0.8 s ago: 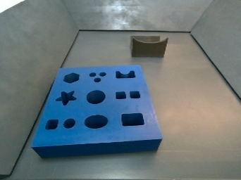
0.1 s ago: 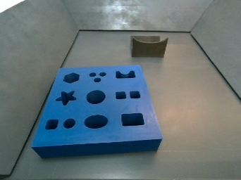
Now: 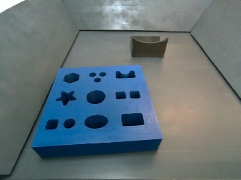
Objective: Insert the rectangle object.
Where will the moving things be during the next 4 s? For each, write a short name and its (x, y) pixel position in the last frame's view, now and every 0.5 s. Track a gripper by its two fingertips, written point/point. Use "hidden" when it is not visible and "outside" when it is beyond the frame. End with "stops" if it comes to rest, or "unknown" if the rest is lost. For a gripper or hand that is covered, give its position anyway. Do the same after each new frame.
light blue rectangular block: hidden (122, 7) (121, 19) (121, 47) (128, 68) (135, 84) (134, 91) (134, 97) (134, 101)
gripper: outside outside (136, 1)/outside (130, 49)/(118, 38) (130, 75)/(124, 62) (143, 91)/(138, 76) (147, 102)/(143, 88) (141, 106)/(138, 91) (135, 109)/(132, 93)

